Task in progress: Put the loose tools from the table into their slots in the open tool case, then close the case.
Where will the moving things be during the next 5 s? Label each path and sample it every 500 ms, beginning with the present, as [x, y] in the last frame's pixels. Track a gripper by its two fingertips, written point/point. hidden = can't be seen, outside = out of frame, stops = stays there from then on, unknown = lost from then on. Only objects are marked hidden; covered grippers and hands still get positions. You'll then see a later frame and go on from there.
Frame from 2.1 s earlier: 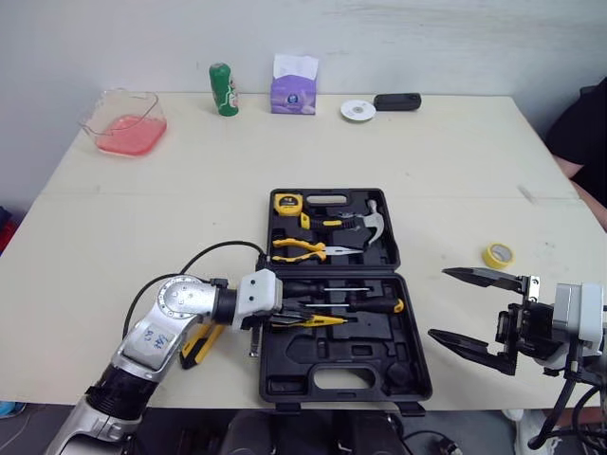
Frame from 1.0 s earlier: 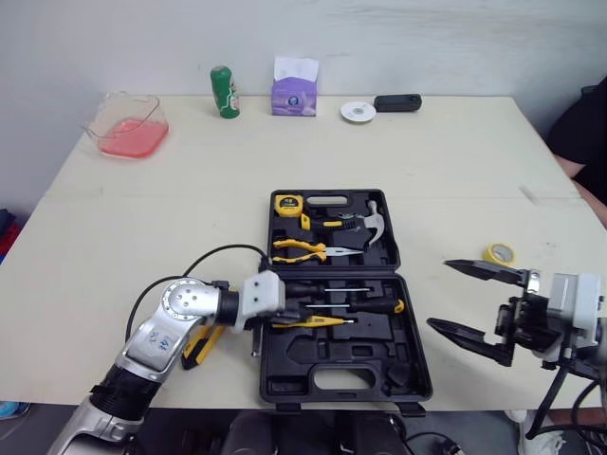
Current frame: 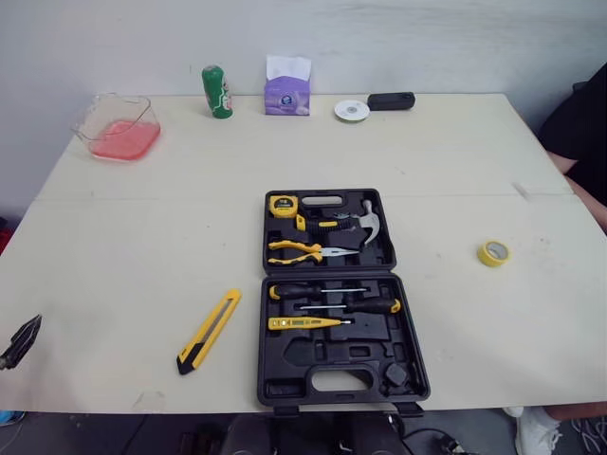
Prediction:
yellow utility knife: [208, 332] [208, 332] [208, 332] [208, 332] [208, 332] [208, 332] [210, 310] [236, 299] [301, 330] [340, 349] [338, 350]
left gripper: [2, 289]/[41, 316] [0, 303]/[23, 329] [71, 281]/[117, 306] [174, 298]/[208, 329] [198, 322]/[233, 346] [199, 319]/[233, 341] [207, 299]/[229, 319] [235, 291]/[248, 312] [297, 322]/[304, 343] [335, 339]/[338, 365] [337, 335]/[340, 371]
right gripper: outside outside [561, 256]/[524, 294] [439, 254]/[431, 316] [413, 277]/[414, 345] [411, 279]/[413, 351] [421, 275]/[419, 342] [435, 280]/[431, 343] [458, 295]/[451, 362] [471, 302]/[462, 370] [469, 295]/[459, 363]

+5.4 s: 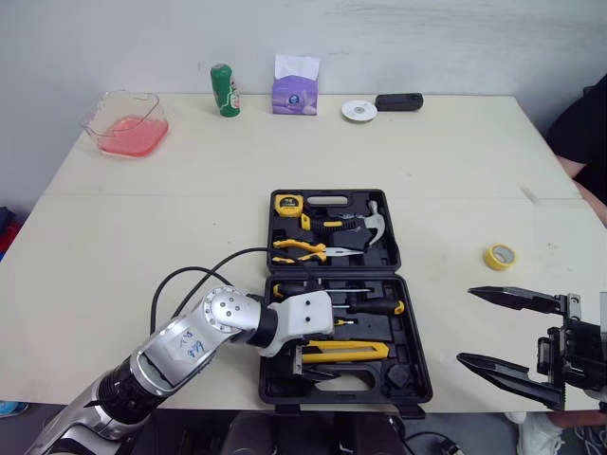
left gripper: [340, 331]/[341, 376] [358, 320]/[358, 361] [340, 352]/[339, 358] [342, 353]/[340, 359] [326, 348]/[327, 355] [245, 320]/[259, 332] [163, 292]/[192, 309] [103, 263]/[143, 286] [132, 235]/[169, 264] [180, 210]/[212, 248] [273, 213]/[291, 266]
right gripper: [468, 290]/[456, 356] [466, 293]/[454, 358] [469, 300]/[456, 362] [471, 303]/[459, 365] [473, 305]/[461, 368] outside outside outside outside [571, 214]/[526, 240] [510, 214]/[488, 248]

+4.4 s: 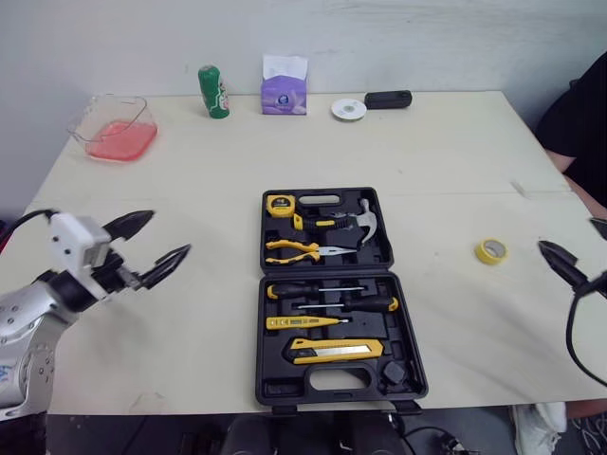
yellow tape roll: [494, 253] [494, 253] [494, 253] [494, 253] [488, 248] [483, 252] [452, 293] [418, 339] [396, 369] stops
left gripper: [155, 211]/[191, 246] [264, 209]/[284, 260] [310, 228]/[321, 289] [319, 240]/[327, 303] [322, 243]/[327, 307] [322, 247]/[326, 314] [308, 271]/[311, 339] [302, 295]/[304, 365] [302, 311]/[304, 382] [296, 310]/[302, 380] [296, 311]/[302, 380]
right gripper: [589, 219]/[539, 242] [514, 207]/[489, 242] [495, 239]/[486, 273] [492, 244]/[484, 276] [484, 243]/[473, 277] [482, 252]/[477, 264] [453, 293]/[452, 310] [421, 338]/[422, 358] [398, 366]/[401, 388] [397, 364]/[401, 385] [393, 365]/[398, 388]

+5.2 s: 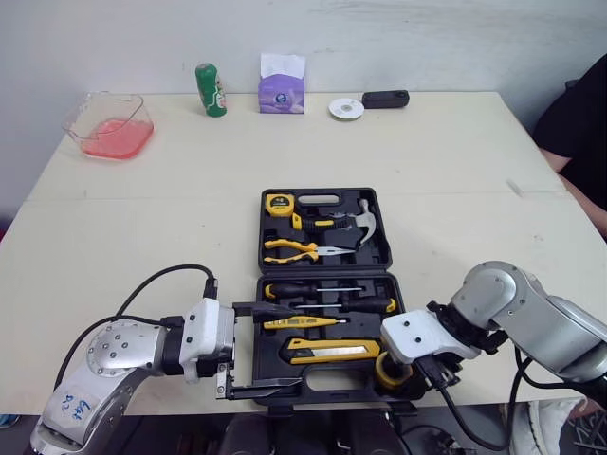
yellow utility knife: [330, 352] [327, 350] [327, 350] [325, 350] [323, 350] [323, 350] [325, 348] [324, 344] [322, 341] [319, 337] [319, 337]
yellow tape roll: [394, 370] [391, 372] [389, 372] [386, 373] [385, 373] [385, 373] [386, 370] [386, 364] [383, 360] [381, 355] [380, 355]
black tool case: [330, 299] [328, 299] [328, 299] [327, 299] [326, 299] [326, 299] [326, 297] [324, 294] [321, 290] [317, 287] [317, 286]
yellow voltage tester pen: [303, 322] [301, 320] [301, 320] [299, 321] [298, 321] [298, 321] [298, 319] [296, 316] [294, 313] stops
left gripper: [297, 312]/[303, 380] [295, 309]/[299, 376] [294, 308]/[297, 377] [280, 308]/[285, 376] [237, 279]/[250, 325] [232, 271]/[240, 286] [252, 274]/[252, 278] [257, 261]/[257, 266] [258, 246]/[258, 251] [260, 231]/[259, 236] [257, 232]/[256, 237]
right gripper: [390, 365]/[396, 390] [382, 365]/[414, 403] [379, 376]/[383, 384] [370, 379]/[374, 385] [385, 324]/[388, 330] [399, 282]/[400, 287] [389, 271]/[390, 275] [381, 258]/[382, 263] [378, 247]/[379, 252] [375, 235]/[376, 241] [364, 232]/[366, 238]

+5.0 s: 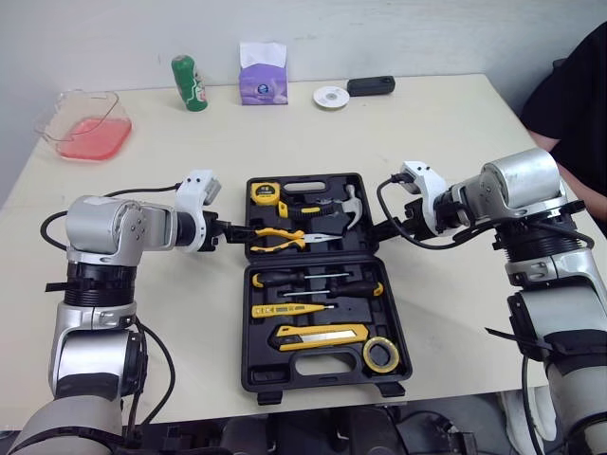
yellow utility knife: [319, 337] [319, 337] [319, 337] [316, 321] [314, 309] [313, 299] [312, 289] hidden hidden hidden hidden
yellow tape roll: [380, 355] [380, 355] [380, 355] [377, 339] [372, 327] [366, 317] [361, 307] hidden hidden hidden hidden
black tool case: [317, 286] [317, 286] [317, 286] [315, 272] [314, 270] [314, 271] [313, 273] [312, 274] [310, 276] [312, 277] [315, 278]
yellow voltage tester pen: [291, 309] [291, 309] [291, 309] [289, 296] hidden hidden hidden hidden hidden hidden hidden
left gripper: [257, 232]/[256, 237] [261, 233]/[260, 238] [265, 235]/[264, 239] [263, 225]/[262, 231] [245, 223]/[251, 234] [222, 223]/[238, 240] [200, 224]/[225, 246] [208, 239]/[221, 253] [216, 255]/[217, 260] [227, 271]/[228, 276] [238, 288]/[239, 293]
right gripper: [364, 232]/[366, 238] [363, 233]/[365, 239] [366, 229]/[367, 234] [365, 219]/[366, 225] [373, 222]/[370, 232] [384, 229]/[376, 243] [395, 236]/[381, 254] [401, 257]/[393, 268] [407, 278]/[405, 282] [392, 261]/[390, 265] [377, 243]/[375, 248]

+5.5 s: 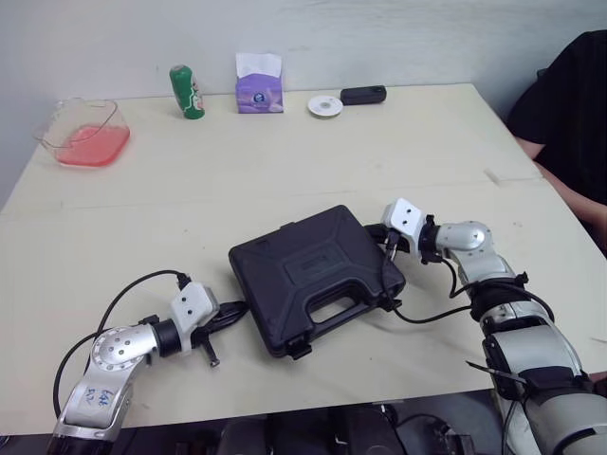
black tool case: [317, 279] [337, 279] [352, 280] [352, 280] [352, 280] [349, 286] stops
left gripper: [248, 303]/[249, 308] [257, 266]/[258, 272] [298, 244]/[298, 250] [388, 258]/[387, 264] [419, 273]/[418, 279] [420, 285]/[418, 290] [417, 287]/[415, 293] [416, 287]/[414, 293] [414, 287]/[412, 293] [403, 281]/[401, 287] [387, 269]/[385, 274]
right gripper: [362, 227]/[361, 232] [411, 233]/[409, 238] [453, 261]/[450, 266] [454, 316]/[452, 321] [436, 332]/[434, 337] [415, 321]/[413, 325] [411, 317]/[409, 321] [414, 318]/[412, 323] [414, 316]/[412, 320] [414, 319]/[413, 324] [418, 330]/[416, 336]

